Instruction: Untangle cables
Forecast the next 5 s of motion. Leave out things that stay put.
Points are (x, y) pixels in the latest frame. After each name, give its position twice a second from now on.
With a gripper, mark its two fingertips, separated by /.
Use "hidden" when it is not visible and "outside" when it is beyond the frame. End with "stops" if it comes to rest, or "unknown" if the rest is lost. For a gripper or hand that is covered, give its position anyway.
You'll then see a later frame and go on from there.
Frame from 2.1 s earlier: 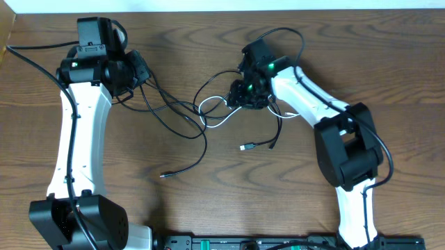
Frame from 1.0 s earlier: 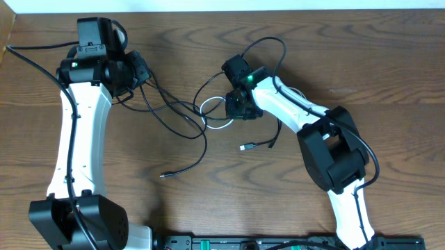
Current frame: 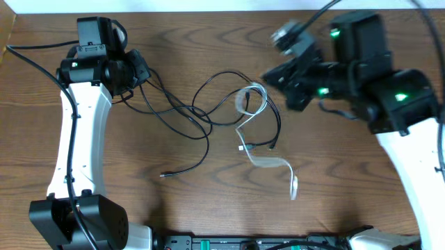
white cable: (263, 136) (271, 137) (275, 133) (274, 133) (274, 133) (274, 133) (274, 133) (272, 127) (284, 91) (334, 43) (390, 34)
robot's right gripper: (268, 74)/(268, 74) (303, 56)/(309, 54) (276, 96)/(296, 89) (264, 113)/(280, 107) (255, 121)/(270, 116) (252, 124)/(267, 118) (252, 132)/(260, 128) (252, 129)/(252, 129) (273, 59)/(273, 59) outside outside

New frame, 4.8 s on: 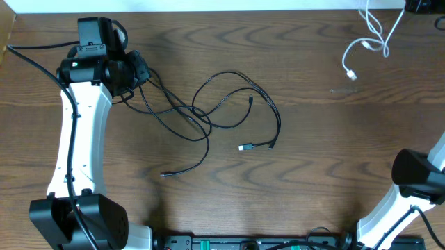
white cable: (373, 36) (414, 31) (423, 44) (412, 49) stops
black cable with silver plug: (233, 108) (233, 108) (233, 108) (233, 108) (233, 108) (239, 105) (242, 106) (226, 120) (223, 124) stops
long black cable: (184, 119) (184, 119) (184, 119) (184, 119) (185, 118) (186, 108) (184, 99) (174, 105) (176, 101) stops
robot's left gripper: (141, 74)/(143, 73) (141, 74)/(143, 73) (141, 74)/(143, 73) (141, 74)/(143, 73) (148, 68)/(149, 67) (174, 33)/(176, 33) (153, 17)/(154, 17) (158, 14)/(159, 14) (161, 2)/(162, 1) (146, 5)/(147, 5) (150, 7)/(151, 7)
robot's right gripper: outside outside (442, 15)/(442, 15) outside (419, 1)/outside (333, 23)/(364, 24) (293, 42)/(322, 36) (254, 71)/(274, 55) (214, 86)/(230, 67) (213, 95)/(227, 77) (211, 99)/(221, 84)

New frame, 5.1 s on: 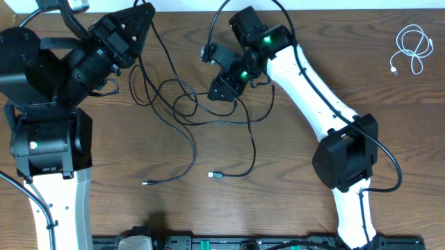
black cable with silver plug: (225, 124) (221, 119) (258, 62) (325, 62) (397, 80) (429, 118) (431, 107) stops
long black cable: (174, 99) (171, 91) (194, 94) (200, 103) (200, 111) (200, 113) (201, 114) (203, 115) (204, 118) (199, 121) (196, 121)
robot's left gripper: (151, 8)/(152, 8) (154, 16)/(155, 16) (160, 43)/(161, 43) (155, 70)/(156, 69) (136, 79)/(137, 78) (134, 80)/(135, 79) (137, 80)/(138, 79) (172, 66)/(173, 66) (156, 110)/(177, 103) (130, 110)/(159, 99) (97, 98)/(128, 80)
robot's right gripper: (209, 98)/(218, 84) (207, 93)/(207, 93) (286, 17)/(286, 17) outside outside outside outside (408, 22)/(437, 30) (287, 36)/(317, 27) (217, 75)/(242, 61) (196, 98)/(216, 82)

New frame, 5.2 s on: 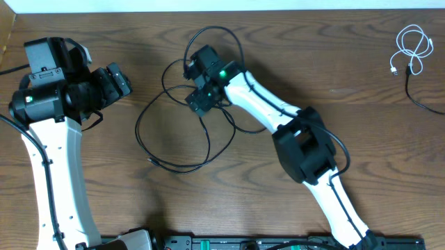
black cable with silver plug: (430, 104) (430, 104) (430, 104) hidden hidden (430, 108) (429, 117) (428, 122) stops
long black cable: (195, 122) (194, 122) (200, 123) (268, 112) (337, 101) (371, 113) (391, 119) stops
robot's left gripper: (98, 98)/(128, 80) (98, 98)/(128, 80) (98, 98)/(128, 81) (99, 98)/(128, 80) (98, 95)/(127, 76) (100, 91)/(129, 72) (101, 90)/(129, 72) (101, 91)/(129, 71) (101, 91)/(129, 71) (102, 91)/(130, 72) (105, 93)/(132, 74)
robot's right gripper: (191, 109)/(211, 92) (195, 113)/(209, 99) (215, 114)/(215, 114) (294, 96)/(294, 96) (372, 91)/(372, 91) outside outside (417, 69)/outside (330, 106)/(353, 105) (318, 123)/(327, 121) (324, 127)/(324, 127)

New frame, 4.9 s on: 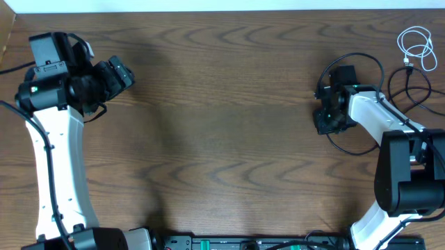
long black cable: (394, 119) (404, 114) (405, 110) (399, 110) stops
robot's right gripper: (323, 127)/(323, 127) (362, 122)/(362, 122) outside (402, 95)/(423, 107) (369, 103)/(411, 106) (365, 114)/(409, 113) (339, 123)/(385, 114) (324, 138)/(364, 128) (320, 144)/(358, 135) stops

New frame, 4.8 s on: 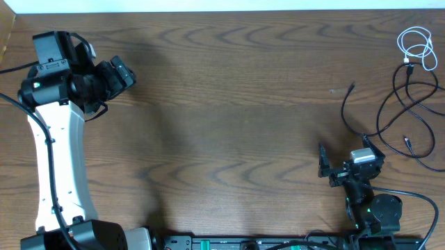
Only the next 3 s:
robot's left gripper: (106, 93)/(133, 74) (107, 96)/(134, 76) (113, 127)/(141, 108) (110, 141)/(139, 127) (113, 142)/(145, 133) (112, 147)/(145, 138) (112, 147)/(145, 138)

